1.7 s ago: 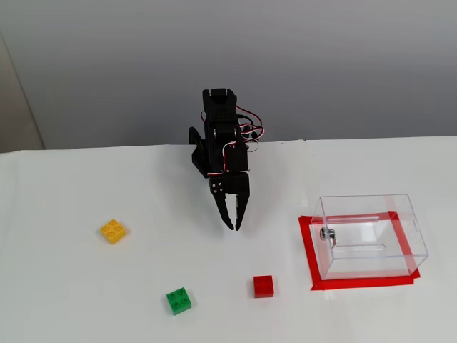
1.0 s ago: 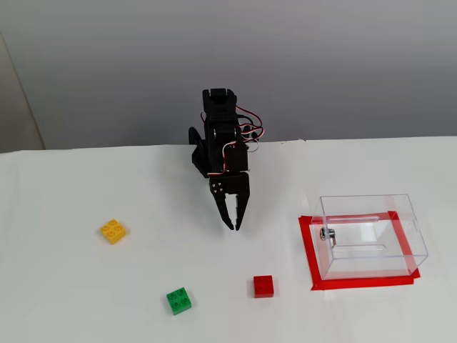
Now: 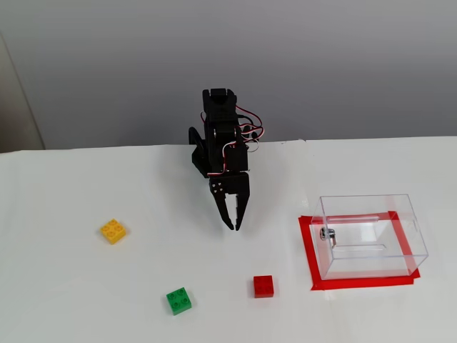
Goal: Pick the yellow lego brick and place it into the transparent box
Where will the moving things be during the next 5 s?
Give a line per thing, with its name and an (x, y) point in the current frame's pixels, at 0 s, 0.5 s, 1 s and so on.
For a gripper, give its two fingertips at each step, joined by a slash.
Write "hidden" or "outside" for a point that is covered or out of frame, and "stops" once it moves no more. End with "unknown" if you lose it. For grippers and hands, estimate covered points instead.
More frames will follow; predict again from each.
black robot gripper: (232, 229)/(237, 230) (232, 229)/(237, 230) (232, 229)/(237, 230) (227, 226)/(232, 226) (219, 218)/(224, 219) (196, 218)/(200, 220) (166, 217)/(169, 220) (134, 208)/(137, 212) (104, 212)/(106, 215) (104, 216)/(109, 223) (93, 210)/(104, 224)

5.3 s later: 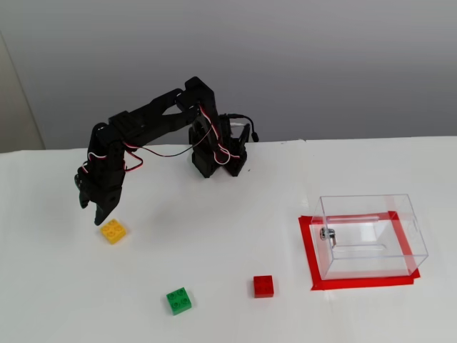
yellow lego brick: (113, 232) (113, 232) (113, 232) (113, 232) (113, 232) (114, 233) (111, 232) (107, 230) (99, 224) (101, 209) (136, 194)
black robot gripper: (84, 208)/(97, 225) (84, 209)/(101, 232) (91, 213)/(109, 234) (98, 217)/(116, 237) (103, 221)/(121, 240) (106, 224)/(122, 240) (105, 224)/(120, 239) (101, 221)/(116, 237) (95, 215)/(109, 232) (96, 199)/(114, 217) (126, 185)/(150, 202)

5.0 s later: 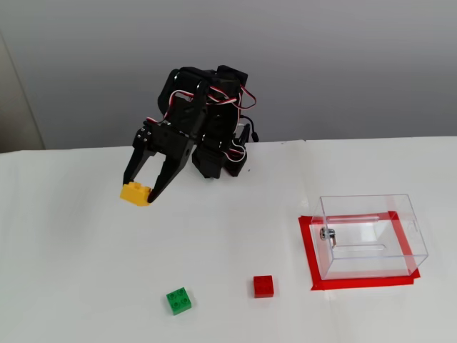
yellow lego brick: (136, 194) (201, 196) (261, 199) (305, 200) (335, 203) (364, 205) (367, 220) (361, 242) (387, 256) (397, 262) (397, 262)
black robot gripper: (126, 185)/(150, 202) (186, 198)/(215, 201) (246, 207)/(273, 197) (292, 210)/(313, 191) (323, 212)/(339, 193) (354, 215)/(365, 194) (364, 219)/(376, 197) (360, 223)/(377, 199) (358, 224)/(376, 200) (347, 222)/(362, 203) (329, 217)/(339, 208)

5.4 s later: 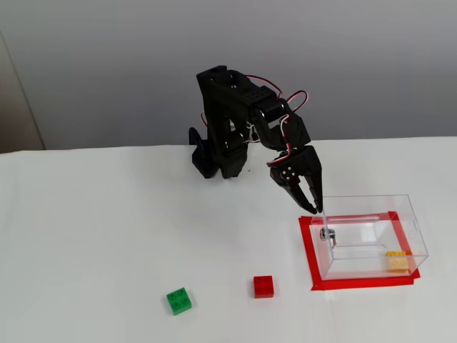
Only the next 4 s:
black robot gripper: (316, 213)/(321, 212) (278, 217)/(283, 216) (256, 218)/(261, 218) (245, 220)/(250, 220) (237, 225)/(242, 225) (228, 229)/(233, 230) stops

